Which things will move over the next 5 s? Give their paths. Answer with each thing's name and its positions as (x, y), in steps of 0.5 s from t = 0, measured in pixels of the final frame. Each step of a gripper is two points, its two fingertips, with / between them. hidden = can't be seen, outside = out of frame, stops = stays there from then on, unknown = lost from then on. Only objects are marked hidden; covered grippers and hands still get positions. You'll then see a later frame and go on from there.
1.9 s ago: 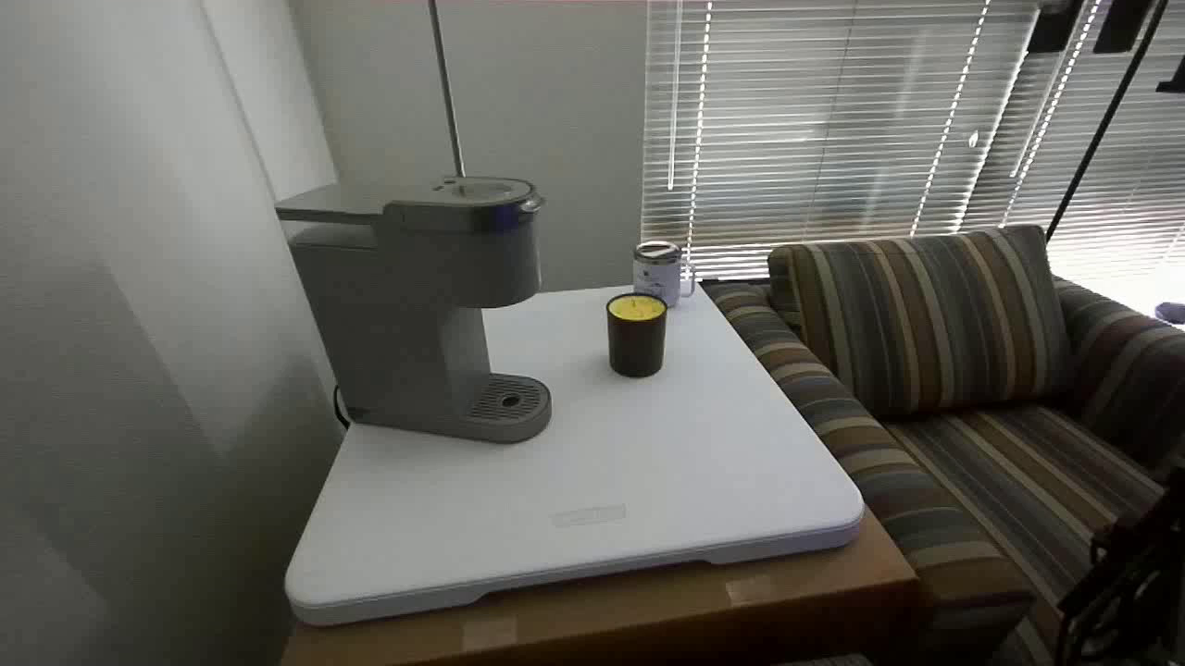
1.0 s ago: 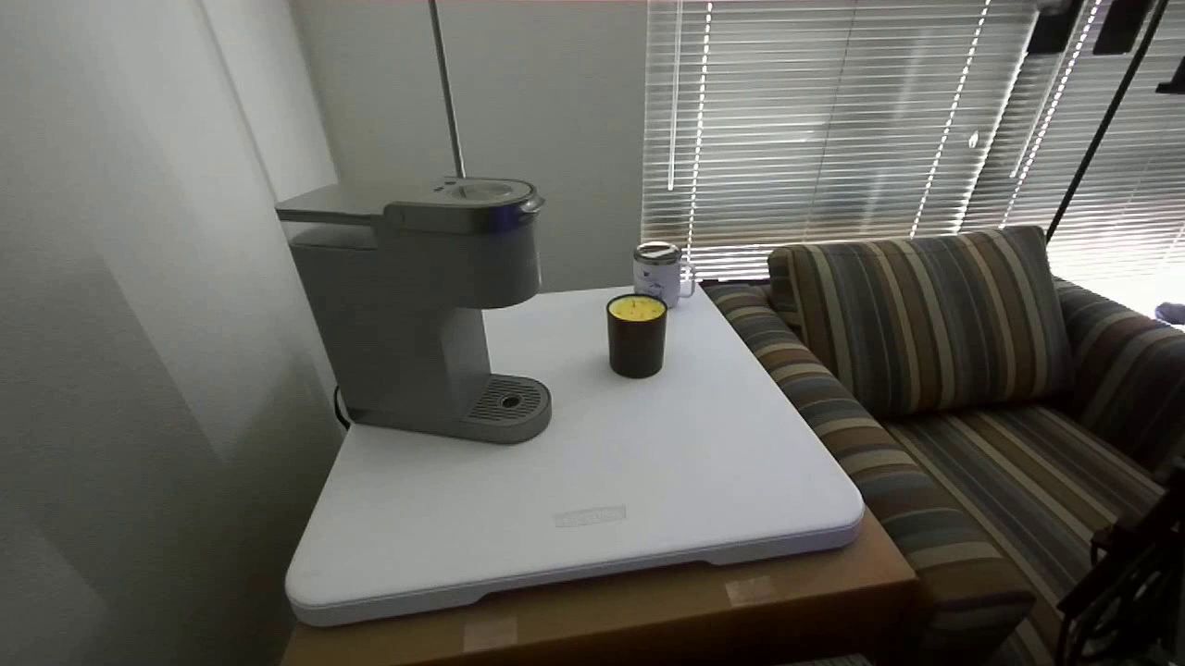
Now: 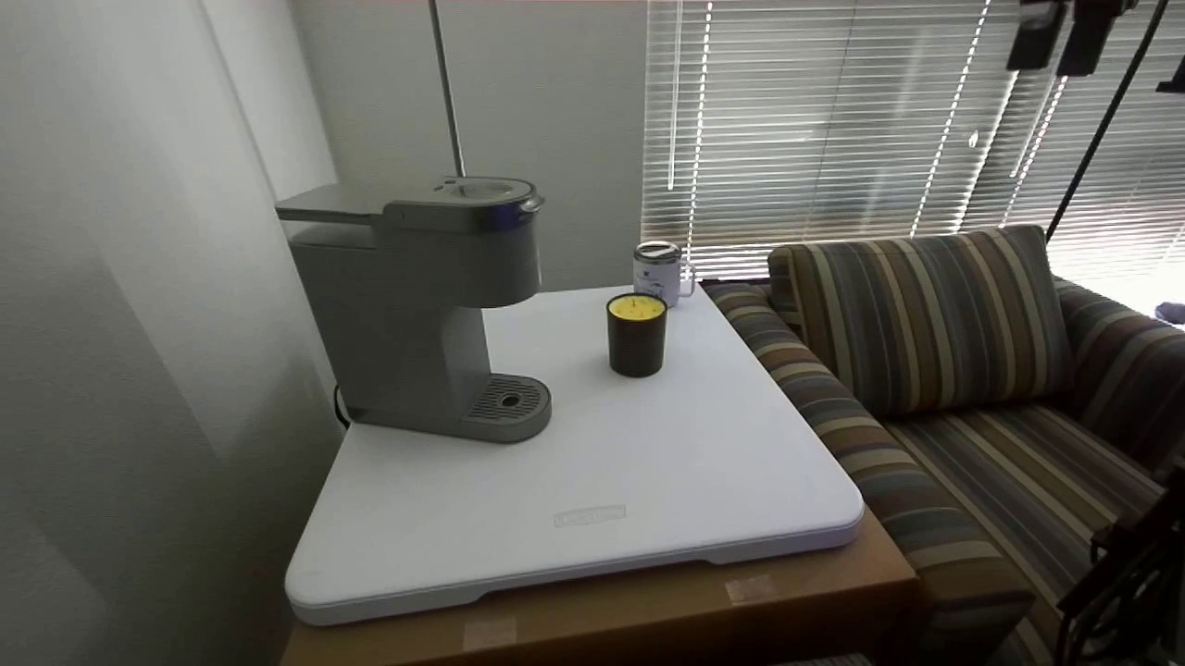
gripper: (1065, 72)/(1026, 69) (979, 107)/(973, 88) (909, 121)/(897, 101) (914, 119)/(897, 101) (901, 120)/(886, 103) (851, 155)/(836, 145) (763, 208)/(730, 208) (756, 208)/(722, 208) (665, 205)/(614, 191) (642, 215)/(586, 195) (637, 223)/(583, 205)

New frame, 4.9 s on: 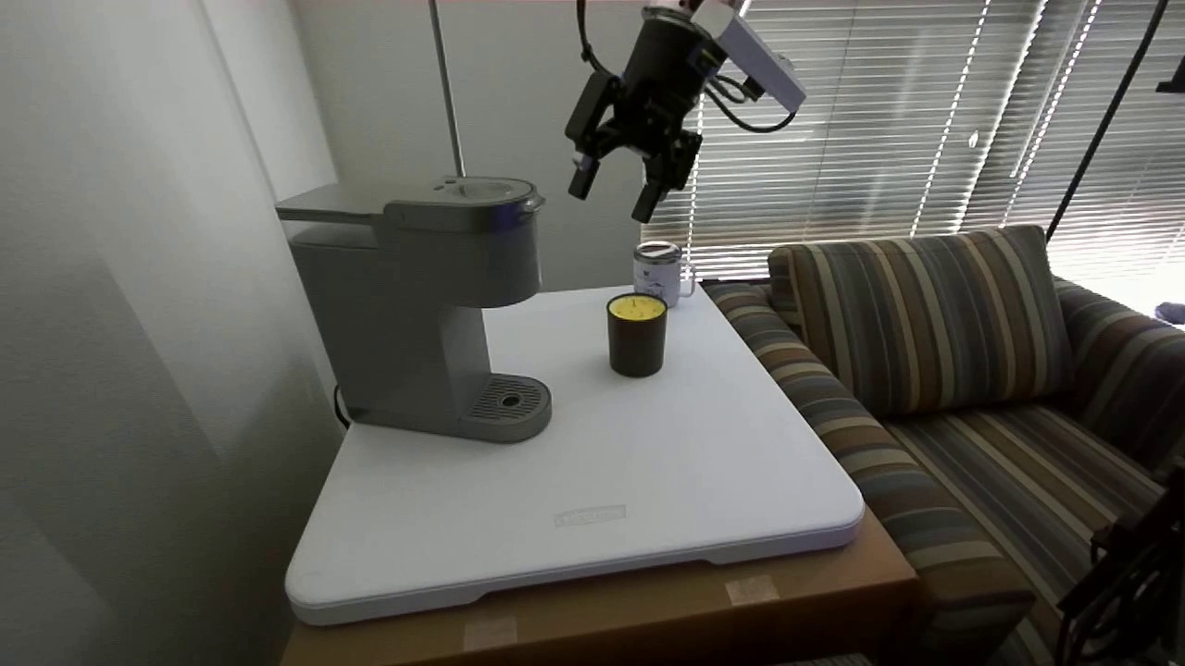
gripper: (638, 220)/(583, 201) (610, 233)/(581, 223) (566, 233)/(566, 233) (552, 228)/(551, 228) (550, 220)/(549, 220) (549, 212)/(549, 211) (548, 208)/(547, 208) (541, 180)/(540, 179) (537, 168)/(537, 168) (535, 164)/(534, 164) (526, 142)/(525, 141)

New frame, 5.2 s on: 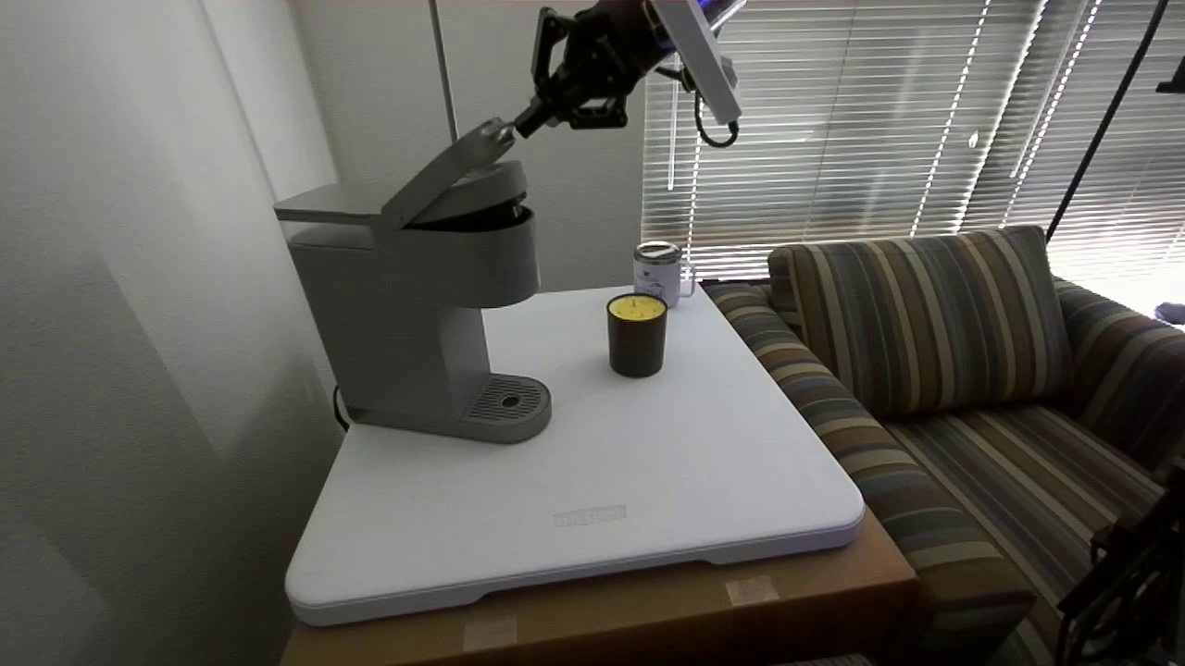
gripper: (524, 134)/(524, 134) (514, 107)/(514, 107) (532, 99)/(532, 98) (568, 156)/(567, 156) (560, 180)/(560, 179) (547, 178)/(546, 177) (542, 171)/(542, 170) (538, 165)/(538, 165) (532, 153)/(531, 152) (522, 139)/(521, 138) (510, 125)/(510, 125)

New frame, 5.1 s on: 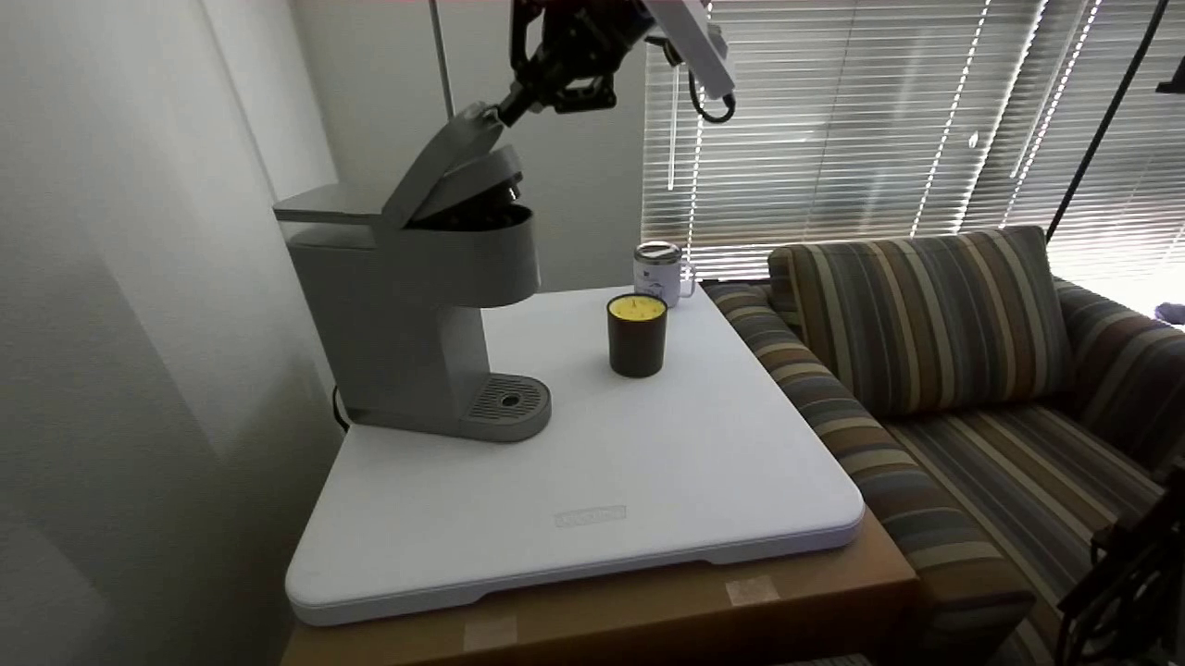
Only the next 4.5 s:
gray coffee maker lid: (450, 170) (447, 161) stops
gripper: (507, 121)/(506, 121) (492, 107)/(492, 107) (479, 100)/(478, 99) (469, 94)/(468, 93) (462, 91)/(461, 91) (457, 90)/(457, 90) (465, 90)/(464, 90) (479, 77)/(478, 76) (486, 66)/(486, 65) (503, 71)/(485, 55)

